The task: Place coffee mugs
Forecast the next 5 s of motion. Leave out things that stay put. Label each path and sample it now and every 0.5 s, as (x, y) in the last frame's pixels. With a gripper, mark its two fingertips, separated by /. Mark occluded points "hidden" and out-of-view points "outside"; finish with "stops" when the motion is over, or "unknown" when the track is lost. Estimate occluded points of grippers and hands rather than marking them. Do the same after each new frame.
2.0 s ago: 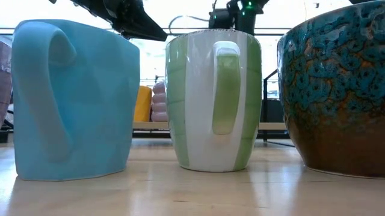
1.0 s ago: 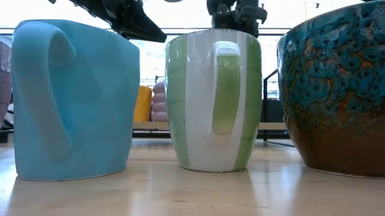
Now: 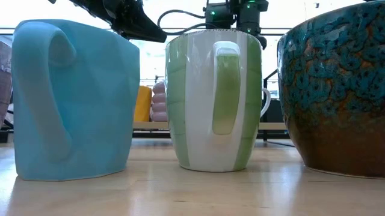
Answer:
robot's left gripper: (166, 39)/(166, 37) (166, 38)/(166, 36) (166, 38)/(166, 36) (162, 31)/(162, 27) (145, 42)/(145, 36) (164, 37)/(165, 31) (191, 29)/(194, 22) (162, 39)/(162, 30) (141, 42)/(141, 30) (120, 63)/(114, 51) (116, 75)/(109, 64)
robot's right gripper: (245, 86)/(244, 86) (243, 87)/(242, 88) (240, 71)/(239, 73) (236, 40)/(236, 43) (242, 19)/(244, 20) (260, 16)/(261, 17) (276, 18)/(277, 19) (291, 12)/(292, 13) (294, 5)/(295, 6) stops

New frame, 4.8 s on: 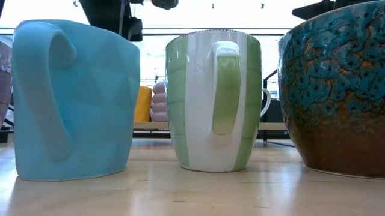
light blue faceted mug: (76, 100) (76, 100) (78, 101) (100, 85) (139, 79) (161, 85) (165, 90) (167, 94) (170, 97) stops
robot's left gripper: (116, 69)/(109, 56) (112, 88)/(106, 81) (106, 93)/(105, 92) (108, 76)/(107, 75) (145, 66)/(144, 65) (170, 77)/(169, 77) (170, 87)/(169, 87) (171, 88)/(170, 87) (173, 88)/(171, 88) (178, 71)/(177, 70) (179, 58)/(177, 55)

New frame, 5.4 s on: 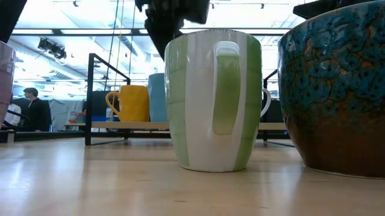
purple and white striped mug: (1, 96) (1, 96) (1, 96) (1, 96) (1, 96) (1, 96) (1, 96) (1, 96) (3, 95) (13, 88) (70, 58)
robot's left gripper: (172, 69)/(170, 66) (172, 75)/(171, 73) (170, 77)/(169, 76) (169, 77)/(168, 76) (131, 57)/(129, 52) (33, 21)/(14, 9) (32, 32)/outside outside outside (5, 91)/(0, 91) (94, 59)/(94, 58)
robot's right gripper: (294, 3)/(294, 5) (294, 3)/(294, 5) (294, 3)/(294, 5) (294, 3)/(294, 5) outside/(295, 1) outside stops

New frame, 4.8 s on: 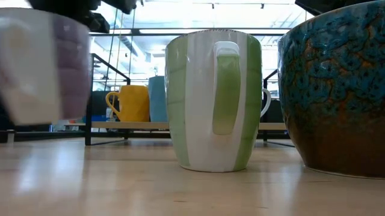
purple and white striped mug: (41, 66) (114, 45) (125, 60) (124, 73) (123, 78) (123, 84) (123, 91) (124, 95) (125, 96) stops
robot's left gripper: (65, 68)/(63, 68) (126, 49)/(126, 48) (132, 63)/(131, 62) (129, 73)/(128, 73) (131, 78)/(131, 78) (133, 81)/(132, 81) (134, 88)/(133, 88) (136, 89)/(134, 88) (136, 88)/(133, 88) (134, 86)/(131, 87) (134, 84)/(131, 85)

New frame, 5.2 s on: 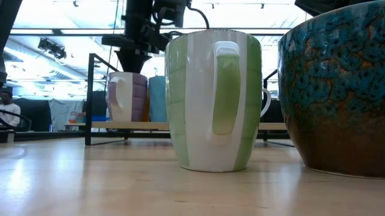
robot's left gripper: (134, 82)/(130, 83) (171, 48)/(170, 46) (200, 28)/(201, 23) (222, 38)/(222, 35) (213, 36)/(212, 36) (194, 26)/(193, 23) (192, 21)/(191, 17) outside outside outside outside
robot's right gripper: outside outside outside outside (272, 2)/(271, 5) (245, 1)/(244, 5) (245, 8)/(239, 16) (293, 12)/(275, 34) (324, 36)/(303, 58) (320, 48)/(299, 68) (320, 72)/(302, 85)

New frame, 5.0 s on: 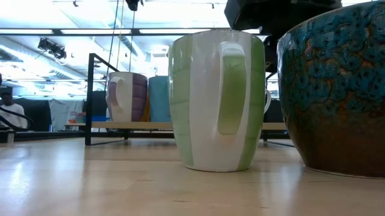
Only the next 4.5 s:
teal and brown glazed mug: (354, 90) (350, 87) (319, 74) (271, 63) (253, 66) (254, 74) (256, 83) (262, 91) stops
robot's left gripper: outside outside outside outside outside (164, 8)/outside stops
robot's right gripper: (320, 72)/(302, 85) (310, 83)/(305, 87) (303, 82)/(299, 84) (245, 49)/(243, 51) (234, 67)/(233, 68) (243, 76)/(242, 77) (251, 80)/(250, 81) (255, 88)/(254, 89) (254, 82)/(252, 84) (256, 67)/(254, 69)

